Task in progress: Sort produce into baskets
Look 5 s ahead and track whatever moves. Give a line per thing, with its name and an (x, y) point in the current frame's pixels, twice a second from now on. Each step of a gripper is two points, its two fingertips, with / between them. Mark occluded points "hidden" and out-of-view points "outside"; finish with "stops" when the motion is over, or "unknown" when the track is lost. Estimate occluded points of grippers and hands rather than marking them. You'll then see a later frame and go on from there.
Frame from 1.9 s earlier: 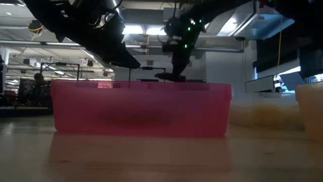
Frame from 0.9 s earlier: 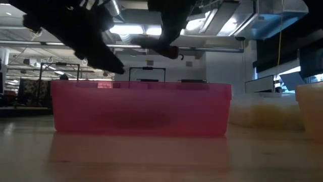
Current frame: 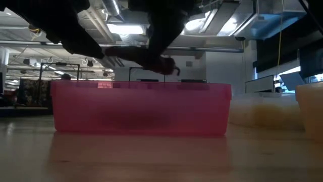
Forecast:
dark red chili pepper: (142, 58) (144, 77) (149, 103) (154, 118) (155, 121) stops
robot's left gripper: (104, 57)/(101, 52) (104, 57)/(101, 52) (105, 56)/(103, 51) (106, 57)/(105, 52) (106, 57)/(105, 52) (106, 57)/(105, 52) (106, 57)/(105, 53) (106, 57)/(105, 52) (107, 57)/(105, 52) (110, 58)/(110, 54) (112, 60)/(114, 57)
robot's right gripper: (147, 59)/(147, 62) (159, 78)/(155, 83) (164, 93)/(160, 99) (169, 103)/(165, 108) (170, 102)/(164, 109) (178, 70)/(171, 79) (195, 43)/(186, 54) (196, 62)/(195, 67) (190, 78)/(194, 79) (180, 96)/(185, 94) (174, 105)/(179, 103)

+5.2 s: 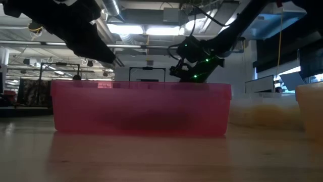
pale garlic bulb: hidden hidden hidden hidden hidden hidden hidden hidden hidden (191, 74) (226, 62)
robot's left gripper: (113, 62)/(115, 59) (118, 61)/(121, 59) (124, 57)/(128, 58) (127, 58)/(130, 58) stops
robot's right gripper: (171, 106)/(176, 103) (165, 90)/(171, 90) (158, 88)/(164, 89) (156, 100)/(163, 101) (155, 101)/(164, 104) (151, 104)/(161, 111) (154, 105)/(161, 110) (159, 105)/(164, 108) (163, 81)/(166, 85) (181, 67)/(183, 71) (208, 51)/(210, 57)

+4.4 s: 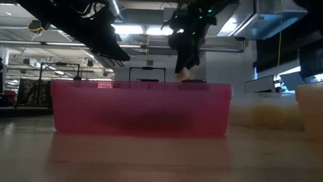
pale garlic bulb: (184, 76) (219, 64) (253, 53) (274, 46) hidden hidden hidden hidden hidden hidden hidden
robot's left gripper: (126, 59)/(130, 59) (127, 58)/(130, 58) (127, 56)/(130, 55) (127, 53)/(128, 49) (128, 51)/(129, 48) (128, 51)/(129, 47) (128, 51)/(129, 48) (127, 51)/(129, 48) (115, 53)/(120, 52) (98, 74)/(105, 76) (81, 90)/(90, 92)
robot's right gripper: (176, 70)/(179, 73) (202, 55)/(204, 60) (240, 42)/(239, 50) (289, 31)/(284, 42) outside outside outside outside/(316, 66) (289, 27)/(279, 36) (286, 39)/(276, 44) (285, 48)/(276, 52)

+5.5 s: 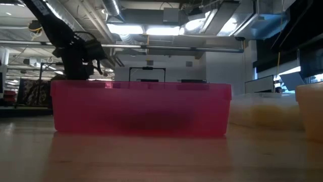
robot's left gripper: (79, 99)/(88, 101) (77, 103)/(87, 105) (81, 102)/(90, 104) (79, 98)/(88, 100) (79, 106)/(87, 109) (79, 109)/(84, 112) (79, 109)/(82, 111) (81, 113)/(81, 113) (90, 96)/(91, 97) (83, 95)/(89, 99) (75, 103)/(82, 108)
robot's right gripper: (285, 48)/(275, 51) (285, 49)/(276, 52) (284, 51)/(275, 52) (286, 51)/(276, 52) (287, 52)/(277, 51) (287, 52)/(278, 51) (289, 50)/(279, 50) stops

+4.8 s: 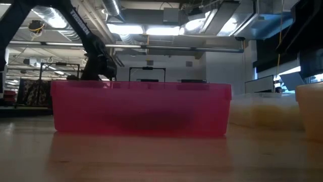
small beige garlic bulb: hidden hidden hidden hidden (131, 52) (151, 27) (165, 13) (175, 6) (181, 4) (184, 5) (185, 4)
robot's left gripper: (75, 100)/(82, 105) (74, 107)/(81, 112) (82, 105)/(86, 108) (108, 80)/(111, 82) (134, 56)/(138, 57) (161, 28)/(165, 26) (170, 12)/(174, 8) (176, 5)/outside (192, 4)/outside (193, 4)/outside (189, 4)/outside
robot's right gripper: (290, 52)/(281, 52) (290, 52)/(281, 52) (291, 52)/(281, 52) (294, 50)/(284, 52) (286, 27)/(279, 32) (260, 21)/(258, 29) (230, 38)/(229, 45) (189, 12)/(189, 30) (183, 2)/(184, 20) (184, 9)/(184, 10) (184, 10)/(184, 11)

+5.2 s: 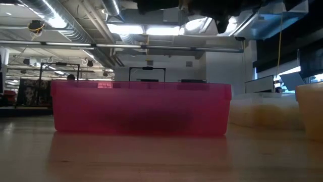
robot's left gripper: (180, 3)/outside (161, 23)/(161, 16) (161, 23)/(161, 16) (161, 23)/(161, 16) (161, 23)/(161, 16) (161, 24)/(161, 17) (161, 24)/(161, 17) (160, 23)/(160, 16) (117, 17)/outside (45, 36)/(28, 13) outside
robot's right gripper: (188, 6)/(188, 7) outside outside outside outside outside outside (302, 15)/(295, 24) (281, 5)/(277, 12) outside/(264, 4) (245, 24)/(248, 25)

